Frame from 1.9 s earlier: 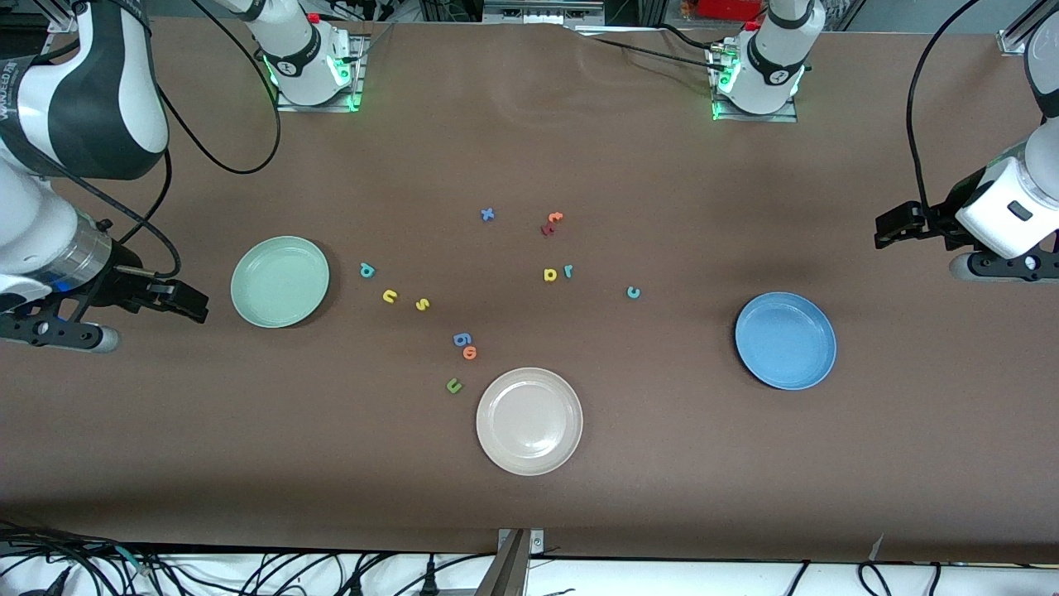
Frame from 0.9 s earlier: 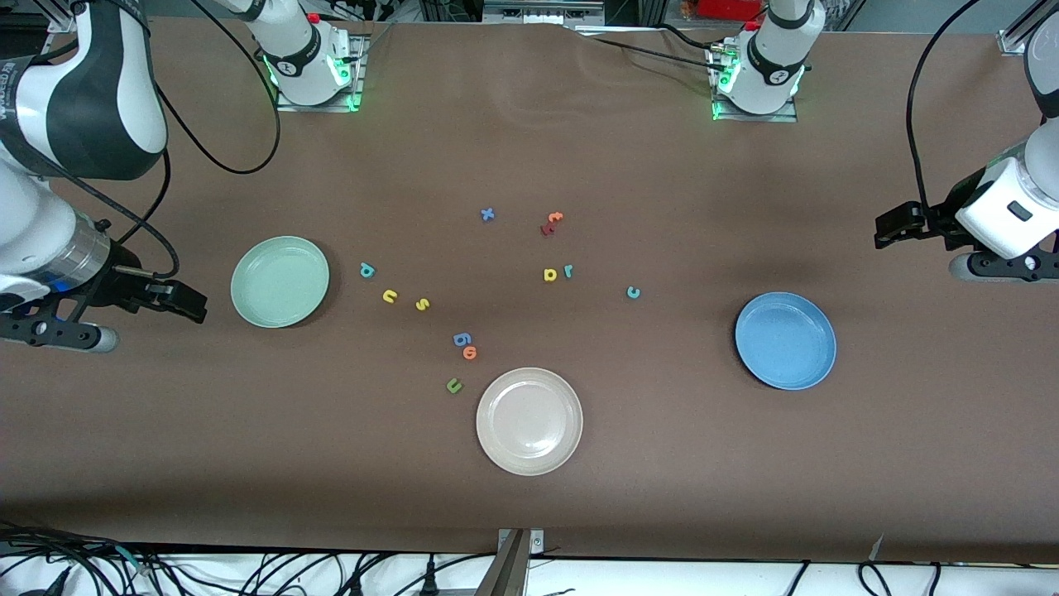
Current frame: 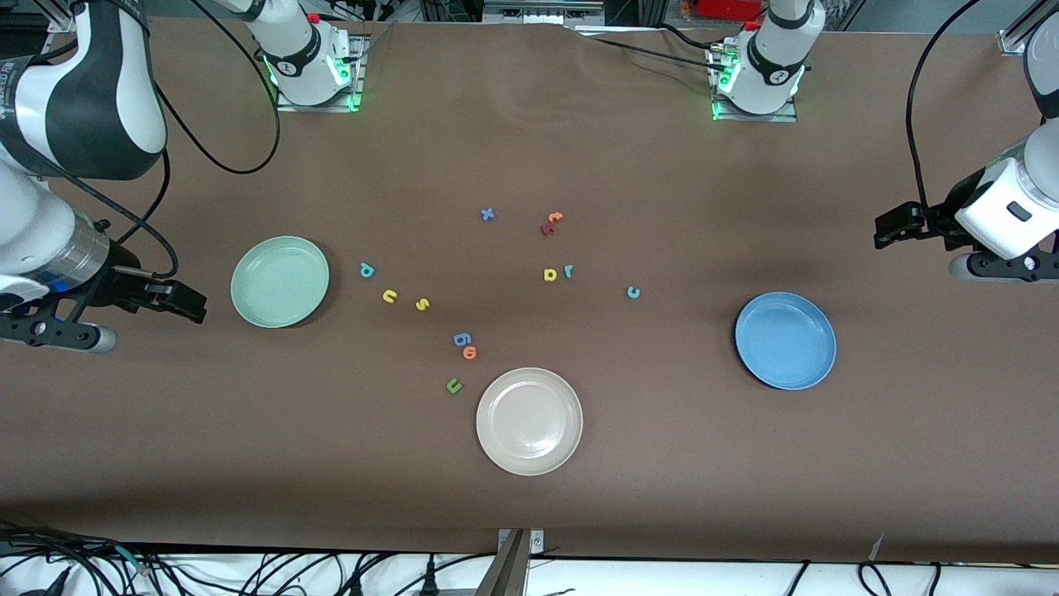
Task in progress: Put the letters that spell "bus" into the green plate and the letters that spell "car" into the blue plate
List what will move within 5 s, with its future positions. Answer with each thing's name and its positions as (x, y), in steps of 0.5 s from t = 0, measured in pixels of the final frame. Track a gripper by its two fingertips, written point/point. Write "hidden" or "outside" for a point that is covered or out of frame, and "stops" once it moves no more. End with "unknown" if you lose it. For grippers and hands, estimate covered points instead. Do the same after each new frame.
robot's left gripper: (877, 242)/(941, 243) (877, 242)/(941, 243) (876, 242)/(940, 243) (869, 242)/(932, 244) (787, 247)/(845, 252) (700, 262)/(749, 269) (638, 274)/(682, 278) (621, 286)/(663, 288) (609, 287)/(646, 287) (614, 292)/(639, 291) (617, 293)/(635, 292)
robot's right gripper: (141, 308)/(200, 318) (140, 308)/(199, 318) (140, 307)/(198, 318) (170, 290)/(226, 307) (271, 282)/(319, 303) (347, 281)/(387, 301) (387, 294)/(420, 316) (401, 294)/(430, 317) (409, 294)/(435, 319) (416, 295)/(435, 316) (423, 303)/(430, 310)

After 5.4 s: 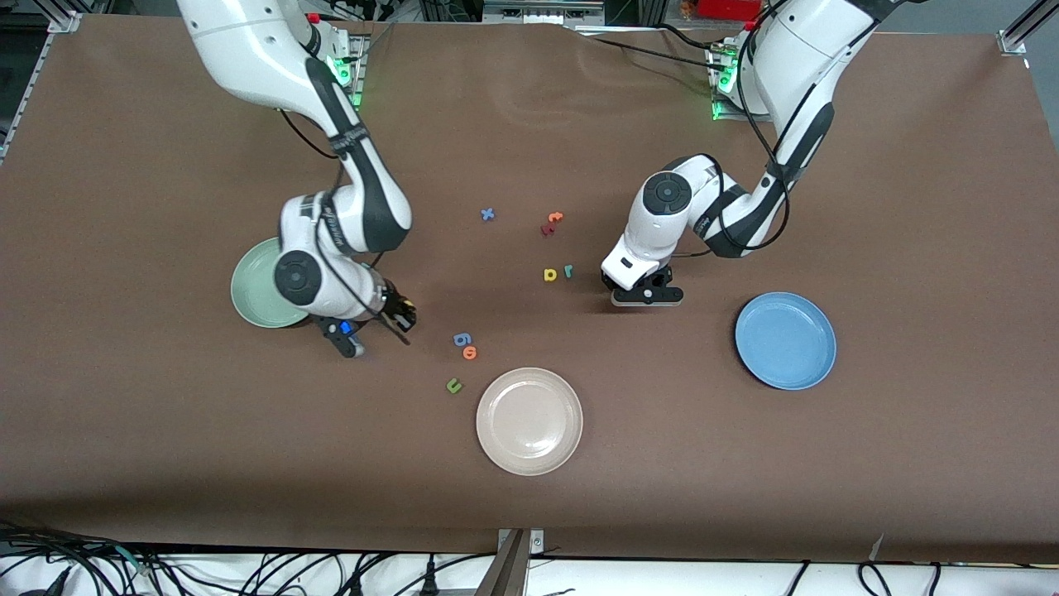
robot's left gripper: (619, 293)/(633, 293) (620, 293)/(632, 293) (640, 300)/(653, 299) (698, 319)/(712, 321) (769, 328)/(782, 332) (773, 331)/(787, 336) (756, 328)/(797, 342) (661, 310)/(706, 316) (582, 284)/(624, 284) (561, 276)/(603, 270) (556, 272)/(590, 267)
robot's right gripper: (403, 302)/(410, 309) (306, 297)/(315, 301) (260, 298)/(270, 298) (254, 290)/(263, 289) (242, 287)/(276, 287) (284, 281)/(326, 290) (335, 273)/(373, 288) (346, 268)/(380, 283) (355, 264)/(385, 279) stops

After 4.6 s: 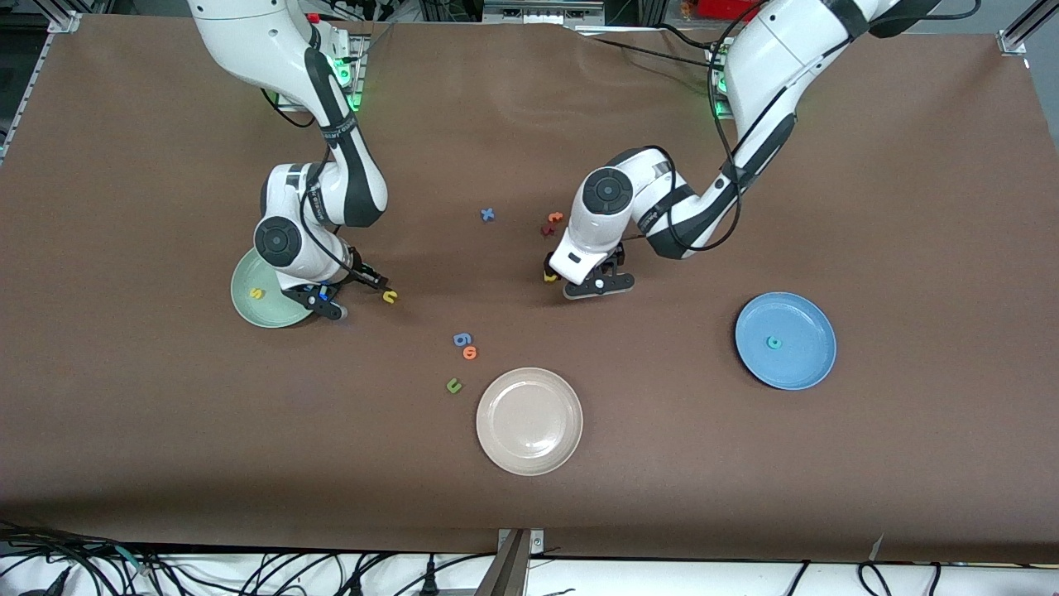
teal letter b: hidden hidden hidden hidden hidden hidden hidden (364, 267) (347, 269) (325, 273) (302, 277)
robot's left gripper: (557, 275)/(598, 268) (557, 272)/(588, 267) (558, 269)/(582, 266) (560, 267)/(577, 265) (565, 267)/(573, 266) (574, 275)/(582, 273) (643, 301)/(653, 300) (720, 319)/(730, 322) (774, 326)/(782, 331) (781, 322)/(800, 337) (711, 312)/(752, 332)
robot's right gripper: (352, 266)/(379, 280) (356, 262)/(381, 276) (354, 263)/(378, 275) (352, 266)/(374, 277) (353, 266)/(375, 277) (358, 269)/(371, 275) (360, 270)/(370, 274) (362, 268)/(372, 273) (308, 278)/(318, 282) (269, 281)/(280, 283) (263, 278)/(298, 285)

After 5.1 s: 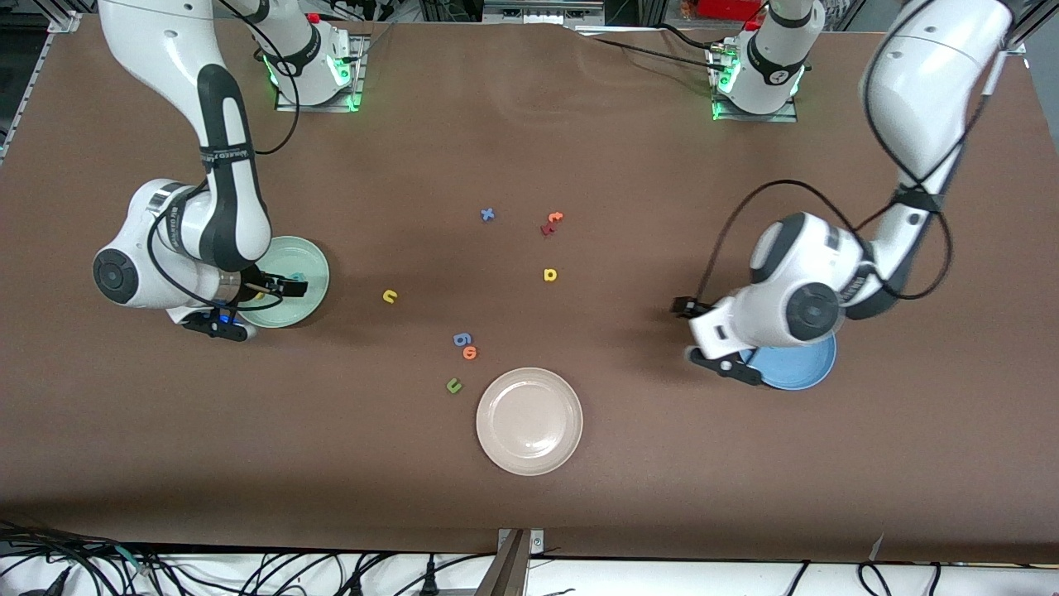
yellow letter u: (389, 296) (389, 296) hidden hidden hidden hidden hidden hidden hidden hidden (281, 263)
robot's left gripper: (675, 312)/(718, 328) (565, 288)/(610, 291) (535, 284)/(577, 280) (531, 279)/(568, 274) (536, 277)/(559, 274) (540, 277)/(553, 275) (547, 280)/(560, 278) (629, 316)/(642, 315) (725, 328)/(739, 332) (758, 325)/(771, 331) (770, 324)/(793, 339)
robot's right gripper: (267, 276)/(306, 286) (332, 281)/(371, 296) (370, 285)/(405, 303) (371, 285)/(401, 303) (380, 289)/(399, 302) (383, 294)/(392, 300) (312, 271)/(322, 276) (276, 262)/(286, 265) (267, 257)/(287, 262) (237, 281)/(278, 289) (208, 279)/(253, 290)

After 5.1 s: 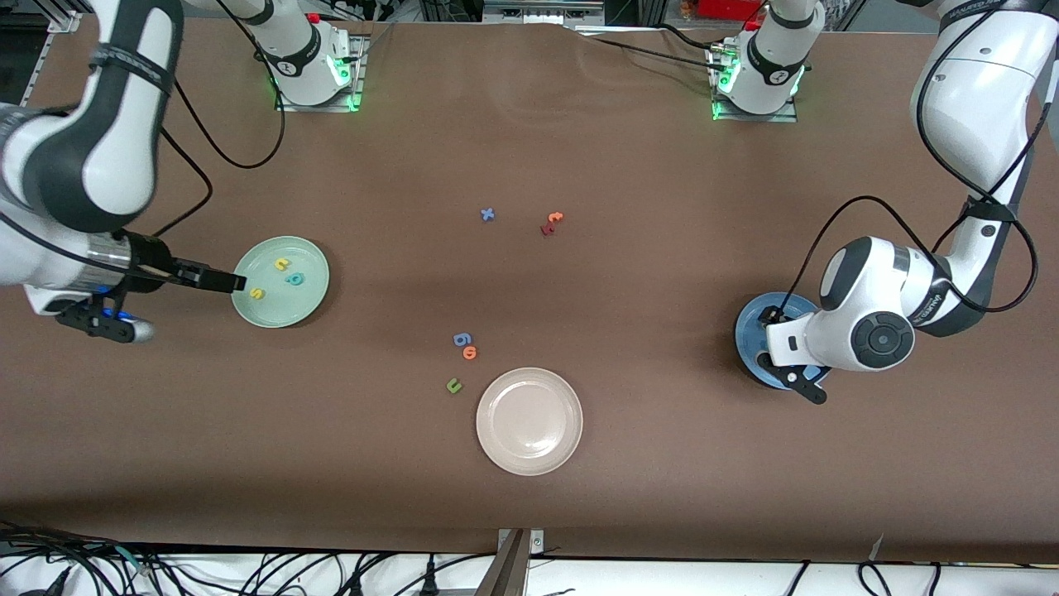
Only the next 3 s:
robot's left gripper: (767, 323)/(799, 343) (781, 310)/(827, 332) (835, 268)/(893, 284) (859, 235)/(922, 242) (883, 213)/(947, 212) stops
robot's right gripper: (199, 271)/(244, 283) (153, 260)/(197, 277) (140, 284)/(185, 296) (104, 266)/(165, 270) (129, 255)/(189, 257) (116, 274)/(176, 277) (99, 270)/(162, 275)

